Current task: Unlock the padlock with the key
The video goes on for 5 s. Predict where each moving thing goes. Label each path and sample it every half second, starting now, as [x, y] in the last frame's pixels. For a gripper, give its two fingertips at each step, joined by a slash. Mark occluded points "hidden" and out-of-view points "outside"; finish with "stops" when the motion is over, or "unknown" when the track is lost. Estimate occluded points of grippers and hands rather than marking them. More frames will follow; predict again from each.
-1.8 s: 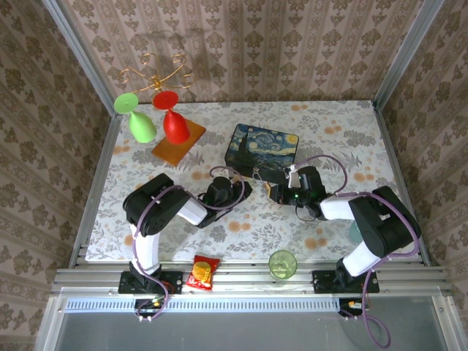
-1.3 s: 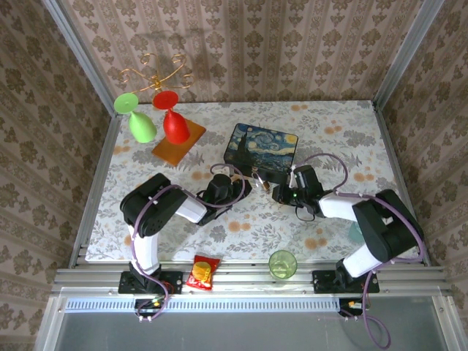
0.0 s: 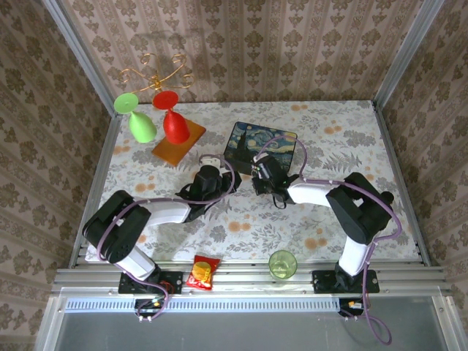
Starry Night tin box: [260, 150] [262, 150] [264, 150] [266, 150] [267, 148] [269, 145] stops
brass padlock: [257, 177] [258, 178] [259, 179] [260, 180] [264, 176] [269, 171] stops
robot's left gripper: [236, 175]/[239, 174] [243, 154]/[247, 154] [257, 149]/[260, 150] [253, 152]/[254, 152] [247, 152]/[248, 152] [244, 150]/[245, 150] stops
robot's right gripper: [259, 179]/[260, 178] [262, 180]/[262, 180] [263, 181]/[263, 181] [262, 178]/[262, 178] [266, 175]/[267, 176] [275, 170]/[275, 170] [278, 167]/[278, 168] [290, 171]/[290, 171] [278, 170]/[283, 173] [274, 168]/[278, 171] [271, 166]/[274, 169]

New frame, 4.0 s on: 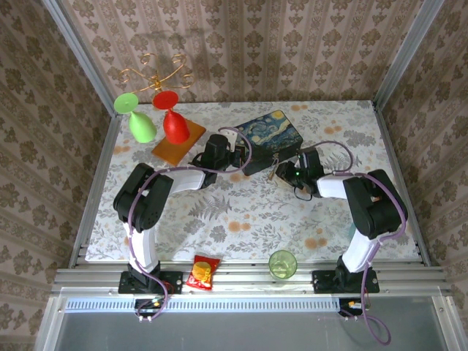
brass padlock: [273, 171] [272, 170] [271, 169] [270, 168] hidden hidden [272, 164] [274, 162] hidden hidden [279, 156]
small metal key: [268, 181] [268, 180] [267, 179] [266, 178] hidden hidden hidden [268, 170] hidden hidden [277, 166]
robot's left gripper: [242, 149]/[242, 149] [242, 149]/[242, 149] [242, 149]/[242, 149] [242, 149]/[243, 149] [242, 149]/[243, 149] [242, 149]/[243, 149] [243, 149]/[243, 149] [243, 149]/[243, 149] [243, 149]/[243, 149] [246, 149]/[247, 149] [249, 144]/[251, 145]
robot's right gripper: [278, 170]/[283, 173] [274, 168]/[278, 171] [271, 166]/[274, 169] [270, 168]/[274, 170] [263, 177]/[273, 175] [267, 174]/[272, 173] [283, 167]/[284, 167] [280, 165]/[287, 168] [265, 169]/[276, 168] [275, 164]/[281, 164] [289, 159]/[296, 162]

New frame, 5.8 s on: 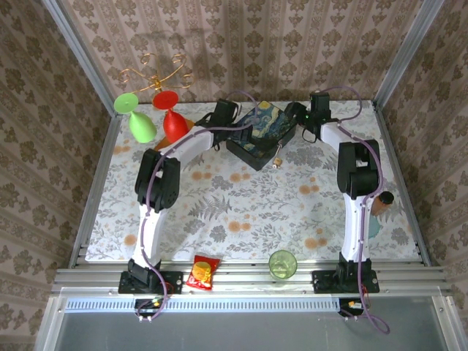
Starry Night tin box: [263, 135] [260, 143] [249, 171] [249, 175] [251, 174] [252, 173] [255, 172] stops
brass padlock: [278, 157] [274, 165] [263, 197] [260, 202] [260, 202] [259, 202] [260, 201] [266, 197] [269, 198] [270, 194] [275, 190]
small metal key: [276, 167] [272, 175] [259, 206] [255, 212] hidden hidden hidden hidden hidden hidden hidden
robot's left gripper: [224, 127]/[246, 131] [230, 132]/[249, 136] [225, 156]/[245, 161] [233, 149]/[253, 157] [255, 157]/[268, 163] [257, 156]/[266, 160] [258, 156]/[267, 159] stops
robot's right gripper: [288, 109]/[302, 118] [280, 124]/[292, 130] [269, 154]/[283, 159] [281, 165]/[299, 170] [261, 209]/[279, 203] [253, 214]/[270, 205] [258, 205]/[267, 202] [262, 203]/[267, 203] [269, 199]/[271, 199] [269, 196]/[270, 197] [270, 194]/[271, 195]

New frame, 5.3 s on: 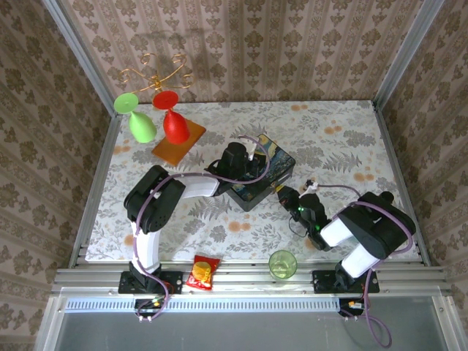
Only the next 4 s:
Starry Night tin box: [258, 172] [258, 172] [250, 169] [236, 165] [232, 164] [231, 163] stops
brass padlock: [278, 187] [292, 188] [296, 199] [294, 215] [295, 214] stops
small metal key: hidden [294, 195] [292, 204] [288, 219] [292, 222] [296, 222] stops
robot's left gripper: [261, 157]/[264, 158] [248, 154]/[265, 162] [250, 179]/[268, 197] [228, 175]/[248, 192] [222, 170]/[240, 187] [217, 168]/[237, 186] [191, 177]/[213, 192] [182, 177]/[209, 187] [143, 168]/[170, 169]
robot's right gripper: [280, 187]/[281, 188] [298, 170]/[299, 171] [286, 201]/[287, 202] [286, 215]/[288, 215] [290, 212]/[298, 216] [291, 198]/[301, 201] [300, 176]/[316, 181] [321, 170]/[344, 176] [322, 171]/[347, 174]

